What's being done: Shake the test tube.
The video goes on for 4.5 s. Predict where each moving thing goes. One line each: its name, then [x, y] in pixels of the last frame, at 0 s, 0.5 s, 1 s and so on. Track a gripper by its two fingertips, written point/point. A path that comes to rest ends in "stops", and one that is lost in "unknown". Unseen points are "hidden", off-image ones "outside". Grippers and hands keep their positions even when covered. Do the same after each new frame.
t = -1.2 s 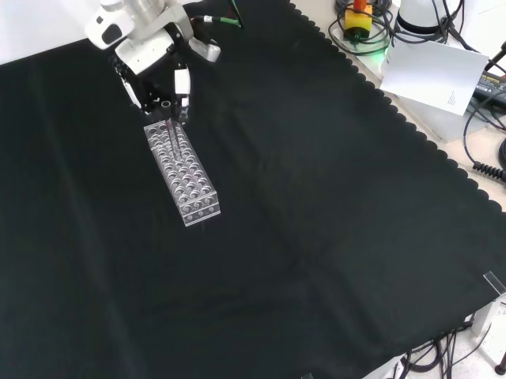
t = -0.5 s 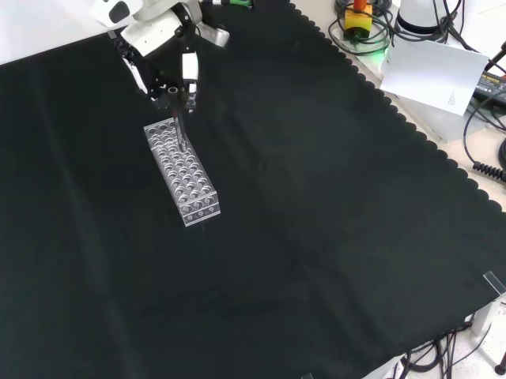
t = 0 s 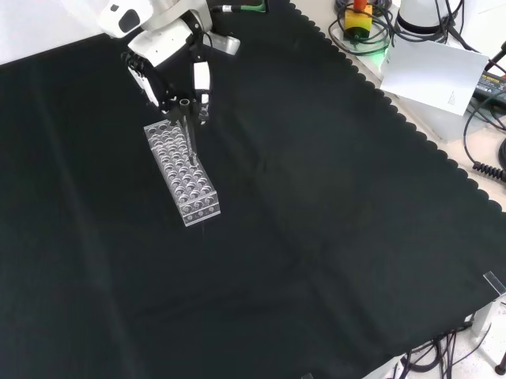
clear glass test tube: [190, 133] [185, 115] [181, 97] [179, 92] [180, 106] [182, 119] [178, 120] [174, 119] [163, 97] [155, 81]
black and white robot gripper: [182, 120]/[192, 118] [178, 103]/[188, 101] [174, 86]/[184, 84] [172, 81]/[182, 79] [173, 94]/[184, 91] [174, 106]/[185, 104] [171, 108]/[182, 106] [167, 107]/[177, 104] [156, 85]/[166, 83] [148, 69]/[158, 67]

